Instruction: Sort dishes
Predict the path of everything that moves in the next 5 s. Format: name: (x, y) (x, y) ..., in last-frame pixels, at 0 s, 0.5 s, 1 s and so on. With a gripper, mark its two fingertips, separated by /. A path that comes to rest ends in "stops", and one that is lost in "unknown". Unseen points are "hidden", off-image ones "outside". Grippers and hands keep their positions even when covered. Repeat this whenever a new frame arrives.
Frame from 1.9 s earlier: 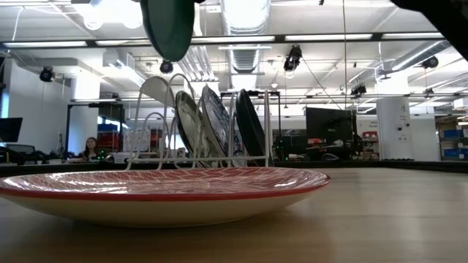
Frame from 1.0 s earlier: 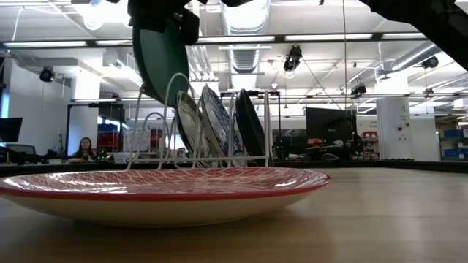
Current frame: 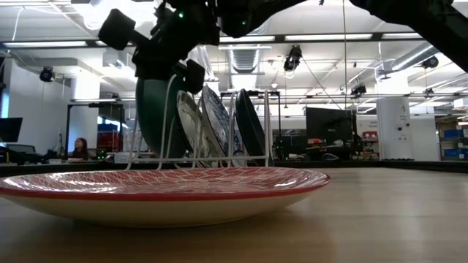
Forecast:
dark green plate: (164, 111) (165, 120) stops
robot's left gripper: outside outside outside outside outside outside (120, 18)/outside (116, 75)/(105, 66) (132, 116)/(122, 113) (156, 162)/(149, 168) (169, 181)/(163, 191)
robot's right gripper: (138, 76)/(138, 76) (134, 80)/(140, 83) (118, 72)/(137, 85) (118, 80)/(143, 95) (97, 72)/(132, 96) (126, 47)/(162, 76) (285, 44)/(303, 57) (236, 55)/(252, 72) (181, 96)/(202, 109) (139, 119)/(176, 123) (156, 173)/(203, 158)

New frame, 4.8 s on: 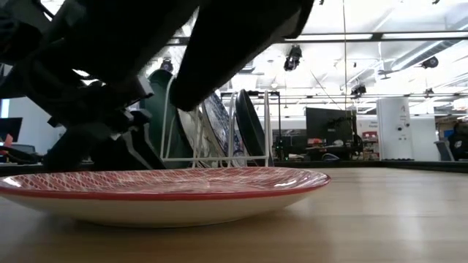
red patterned plate: (159, 193) (162, 192) (167, 191) (175, 189) (182, 167) (203, 132) (245, 144) (257, 127) (303, 94) (260, 54) (215, 20)
robot's left gripper: (166, 180)/(160, 190) (169, 182)/(162, 192) (168, 191)/(159, 201) (164, 198)/(153, 208) (161, 200)/(150, 211) (160, 201)/(148, 213) (152, 208)/(145, 213) (148, 205)/(143, 208) (130, 146)/(125, 147) (134, 48)/(131, 49) outside
robot's right gripper: (129, 76)/(185, 103) (181, 202)/(212, 170) (202, 225)/(214, 181) (199, 206)/(208, 170) (193, 173)/(205, 144) (196, 152)/(210, 128) (204, 173)/(212, 156) (220, 142)/(221, 140) (243, 66)/(243, 66) outside outside

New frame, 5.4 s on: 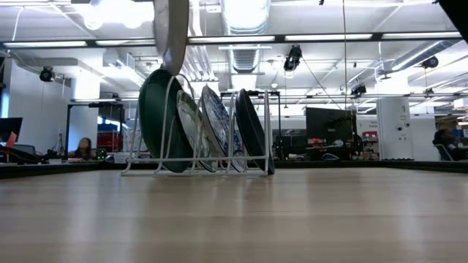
red patterned plate: (171, 15) (169, 12) (174, 30) (175, 50) (176, 69) (176, 80) (176, 95) (172, 109) (168, 112) (169, 120) (174, 125)
white wire dish rack: (197, 131) (197, 131) (197, 131) (197, 131) (197, 131) (202, 131) (207, 131) (206, 131) stops
robot's right gripper: outside outside outside (181, 14)/(181, 14) (182, 33)/(182, 33) (181, 46)/(181, 46) (182, 57)/(182, 57) (169, 70)/(169, 70) (167, 71)/(167, 71) (167, 78)/(168, 79) (165, 78)/(170, 80)

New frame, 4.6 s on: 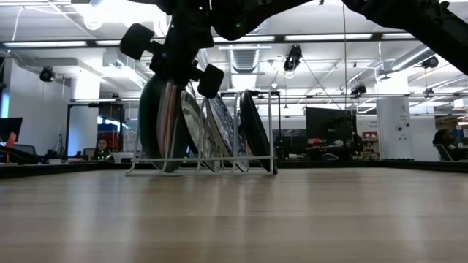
red patterned plate: (170, 121) (175, 126) (179, 130) stops
robot's right gripper: (167, 79)/(169, 80) (165, 77)/(169, 79) (157, 62)/(161, 64) outside/(139, 1) outside outside (264, 73)/(265, 73) (269, 95)/(269, 95) (266, 95)/(266, 95) (269, 99)/(269, 99) (270, 100)/(270, 100)

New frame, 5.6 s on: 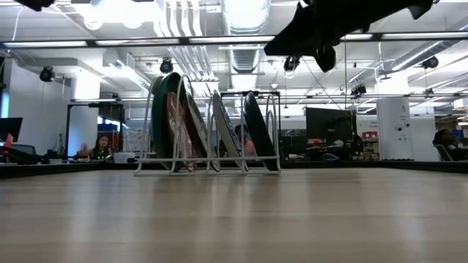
dark green plate: (173, 122) (173, 122) (173, 122) (173, 122) (173, 122) (173, 122) (160, 123) (163, 122) (170, 121) stops
red patterned plate: (181, 131) (181, 131) (181, 131) (181, 131) (181, 131) (181, 131) (164, 133) (164, 133) (171, 131) stops
white wire dish rack: (208, 131) (208, 131) (208, 131) (208, 131) (208, 131) (208, 131) (193, 123) (194, 126) (202, 131) stops
pale green patterned plate: (202, 131) (202, 131) (202, 131) (202, 131) (202, 131) (202, 131) (184, 137) (182, 135) (189, 131) stops
blue floral plate: (230, 130) (230, 130) (230, 130) (230, 130) (230, 130) (230, 130) (207, 129) (206, 128) (216, 128) stops
black plate: (261, 132) (261, 132) (261, 132) (261, 132) (261, 132) (261, 132) (243, 148) (265, 164) (288, 167) stops
robot's left gripper: outside outside outside (181, 11)/(181, 10) (185, 60)/(186, 60) (179, 59)/(180, 58) (153, 81)/(155, 82) (143, 86)/(145, 86) (145, 87)/(147, 87) (143, 89)/(145, 90) (132, 67)/(133, 67)
robot's right gripper: (264, 54)/(264, 54) outside outside outside outside outside outside outside outside (374, 12)/(374, 12) (369, 21)/(369, 21)

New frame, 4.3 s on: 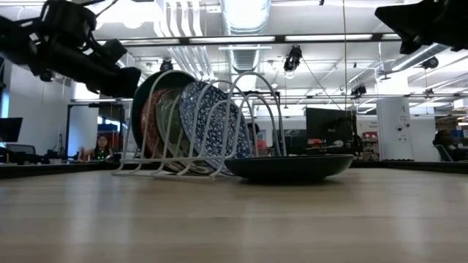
pale green patterned plate: (189, 131) (189, 131) (189, 131) (189, 131) (189, 131) (192, 131) (197, 131) (199, 131) (199, 131) (197, 131) (193, 131)
black plate: (289, 167) (289, 167) (289, 167) (289, 167) (291, 168) (306, 168) (325, 169) (334, 169) stops
robot's left gripper: (145, 96)/(147, 97) (129, 71)/(131, 72) (122, 82)/(123, 82) (117, 88)/(119, 89) (109, 85)/(111, 85) (111, 85)/(113, 85) (113, 86)/(115, 86) (116, 87)/(118, 87) (118, 88)/(119, 88) (119, 88)/(120, 88) (123, 88)/(124, 88)
robot's right gripper: (374, 12)/(374, 12) (373, 14)/(373, 14) (351, 62)/(351, 62) (298, 79)/(298, 79) (273, 97)/(273, 97) (277, 106)/(277, 106) (274, 102)/(274, 102) (283, 106)/(283, 106) (273, 113)/(273, 113) (271, 116)/(271, 116) (261, 128)/(261, 128)

